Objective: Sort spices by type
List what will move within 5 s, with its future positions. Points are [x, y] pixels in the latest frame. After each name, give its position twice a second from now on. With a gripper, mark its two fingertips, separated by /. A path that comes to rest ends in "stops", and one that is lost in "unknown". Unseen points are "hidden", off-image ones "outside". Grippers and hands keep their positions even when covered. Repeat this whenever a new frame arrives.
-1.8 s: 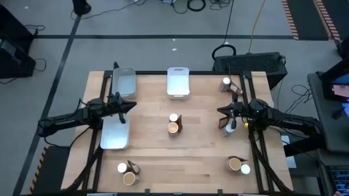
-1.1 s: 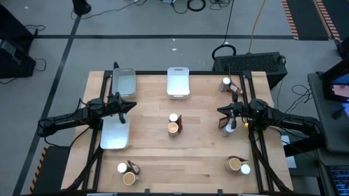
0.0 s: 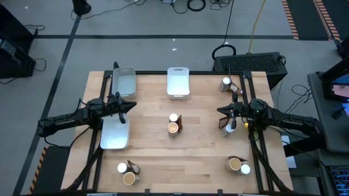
robot's left gripper: [137, 103]/[137, 104] [137, 103]/[137, 104] [137, 103]/[137, 104] [134, 99]/[134, 99] [125, 92]/[125, 92] [136, 86]/[136, 87] [138, 80]/[138, 81] [138, 81]/[141, 85] [136, 84]/[139, 88] stops
robot's right gripper: [217, 110]/[217, 110] [219, 105]/[219, 105] [217, 87]/[217, 87] [200, 93]/[200, 93] [199, 95]/[199, 95] [208, 79]/[208, 79] [228, 68]/[230, 67] [225, 70]/[233, 67] [224, 71]/[232, 68] [224, 76]/[231, 75] [225, 79]/[230, 78]

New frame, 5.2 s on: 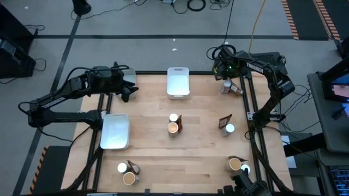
brown spice packet: [230, 76] [230, 77] [226, 73] [209, 70] [184, 81] [184, 84] [183, 87] stops
robot's left gripper: [136, 84]/[139, 88] [136, 84]/[139, 88] [135, 84]/[139, 88] [136, 86]/[139, 90] [131, 92]/[134, 96] [128, 89]/[131, 92] stops
robot's right gripper: [225, 79]/[229, 79] [228, 78]/[229, 78] [226, 68]/[227, 68] [207, 66]/[207, 66] [181, 77]/[181, 77] [176, 79]/[176, 79] [180, 84]/[180, 84] [181, 87]/[181, 87] [180, 88]/[181, 86] [178, 84]/[181, 80] [193, 71]/[196, 67]

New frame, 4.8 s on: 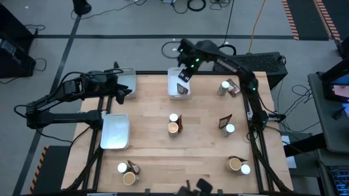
brown spice packet: [225, 121] [225, 121] [225, 121] [225, 121] [225, 121] [225, 121] [225, 121] [225, 121] [224, 121] [222, 120] [211, 118]
robot's left gripper: [129, 87]/[132, 90] [133, 84]/[137, 88] [151, 85]/[153, 91] [158, 90]/[159, 96] stops
robot's right gripper: [186, 75]/[189, 72] [200, 75]/[202, 70] [209, 90]/[210, 85] [216, 108]/[217, 103] [218, 117]/[217, 112] [224, 121]/[222, 116] [224, 123]/[222, 118] [223, 124]/[221, 119] [222, 123]/[222, 121] [222, 122]/[222, 122] [215, 119]/[215, 119]

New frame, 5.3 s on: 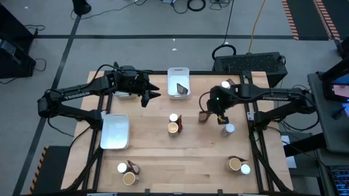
brown spice packet: [204, 116] [202, 117] [201, 118] [201, 118] [200, 117] [200, 116] [199, 104] [192, 80] [184, 75] [182, 82] [182, 84]
robot's left gripper: [160, 89]/[161, 95] [159, 89]/[161, 95] [159, 90]/[160, 95] [159, 90]/[160, 96] [159, 93]/[160, 98] [159, 93]/[160, 98] [159, 93]/[160, 98] [149, 89]/[150, 95] [145, 89]/[147, 94] stops
robot's right gripper: [210, 111]/[210, 111] [202, 111]/[201, 109] [201, 119]/[199, 111] [198, 120]/[196, 113] [198, 122]/[196, 116] [199, 120]/[198, 119] [196, 107]/[196, 107] [188, 71]/[188, 71] [181, 73]/[181, 73] [177, 84]/[177, 84] [178, 87]/[179, 86]

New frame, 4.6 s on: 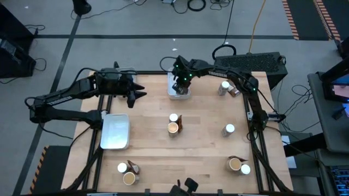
robot's right gripper: [177, 84]/[177, 84] [178, 87]/[179, 86] [176, 84]/[178, 81] [179, 86]/[180, 83] [184, 109]/[185, 106] [185, 117]/[181, 114] [183, 118]/[181, 116] [182, 121]/[180, 119] [181, 119]/[178, 118] [185, 117]/[182, 115] [183, 115]/[181, 113]

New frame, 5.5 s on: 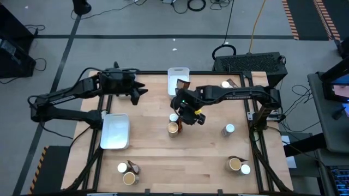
reddish-brown spice packet: [180, 124] [180, 124] [180, 124] [180, 124] [182, 124] [183, 125] [186, 120] [185, 103] [182, 83] [181, 75] [182, 78]
robot's right gripper: [181, 120]/[180, 119] [182, 121]/[180, 120] [181, 122]/[180, 122] [182, 124]/[180, 123] [185, 127]/[183, 126] [184, 127]/[184, 127] [187, 123]/[187, 123] [187, 107]/[187, 107] [181, 71]/[181, 71] [181, 72]/[181, 72] [182, 81]/[182, 81]

